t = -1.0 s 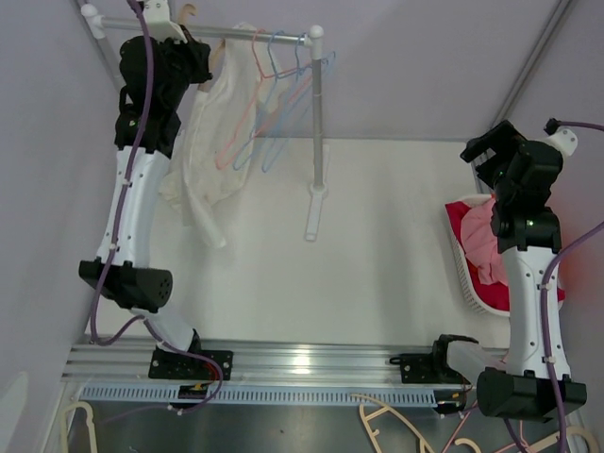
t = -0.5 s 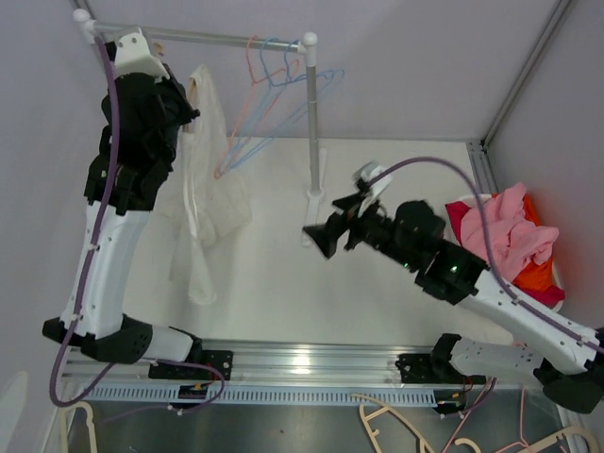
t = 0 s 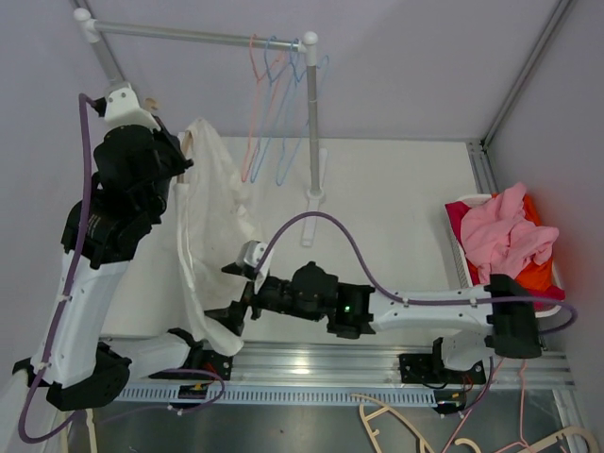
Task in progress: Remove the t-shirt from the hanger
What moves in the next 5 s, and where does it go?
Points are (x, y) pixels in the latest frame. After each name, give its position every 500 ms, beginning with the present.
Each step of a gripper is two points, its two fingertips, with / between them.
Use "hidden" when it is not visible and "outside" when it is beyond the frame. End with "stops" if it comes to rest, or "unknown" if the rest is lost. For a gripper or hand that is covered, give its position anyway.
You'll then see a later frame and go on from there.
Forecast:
white t-shirt: (213, 231) (208, 247) (215, 281) (226, 255) (286, 258) (318, 237) (513, 115) (543, 227) (513, 238) (502, 261) (503, 262)
beige hanger: (179, 170) (182, 184) (203, 189) (180, 249) (163, 305) (176, 313) (193, 292) (196, 238) (186, 208) (180, 184) (176, 212)
pink wire hanger: (262, 110) (260, 111) (266, 107) (264, 108) (266, 109) (266, 109) (254, 109) (269, 108) (257, 102) (263, 104) (280, 107)
blue wire hanger: (276, 110) (283, 113) (283, 110) (278, 110) (279, 109) (282, 109) (274, 108) (281, 94) (266, 108) (289, 103) (290, 109)
blue wire hanger: (300, 113) (294, 113) (304, 113) (301, 111) (298, 112) (301, 111) (320, 113) (291, 109) (301, 111) (305, 105) (296, 109)
robot's left gripper: (174, 138)/(174, 138) (181, 153)/(181, 153) (210, 148)/(210, 148) (183, 196)/(183, 196) (169, 258)/(169, 258) (182, 265)/(182, 265) (202, 245)/(202, 245) (193, 192)/(193, 192) (178, 160)/(178, 160) (168, 135)/(168, 135) (165, 179)/(165, 179)
robot's right gripper: (204, 309)/(222, 269) (184, 309)/(184, 309) (192, 375)/(192, 375) (269, 243)/(269, 243) (374, 224)/(374, 224) (396, 142)/(396, 142) outside (593, 133)/(593, 133) (569, 155)/(569, 155) (495, 267)/(495, 267) (511, 229)/(517, 250)

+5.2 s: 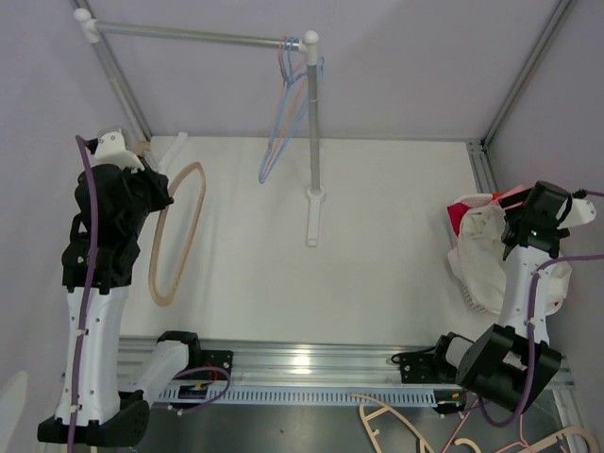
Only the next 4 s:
beige hanger: (175, 225) (197, 160) (222, 105) (245, 93) (256, 100) (275, 102) (270, 102) (268, 100) (267, 98)
blue wire hanger: (289, 111) (294, 112) (298, 110) (295, 107) (293, 108) (301, 109) (300, 109) (295, 109) (289, 109)
blue wire hanger: (292, 111) (300, 112) (302, 110) (300, 107) (296, 108) (304, 109) (303, 109) (298, 109) (293, 109)
robot's left gripper: (165, 177)/(165, 177) (191, 119)/(191, 119) (215, 45)/(215, 45) (250, 51)/(250, 51) (256, 59)/(256, 59) (264, 71)/(286, 74) (223, 97)/(265, 99) (206, 230)/(238, 234) (206, 250)/(237, 255)
robot's right gripper: (514, 203)/(526, 230) (524, 173)/(546, 207) (509, 167)/(533, 199) (505, 169)/(529, 200) (499, 170)/(524, 200) (497, 169)/(522, 199) (481, 173)/(506, 200) (431, 220)/(459, 235) (424, 245)/(452, 258)

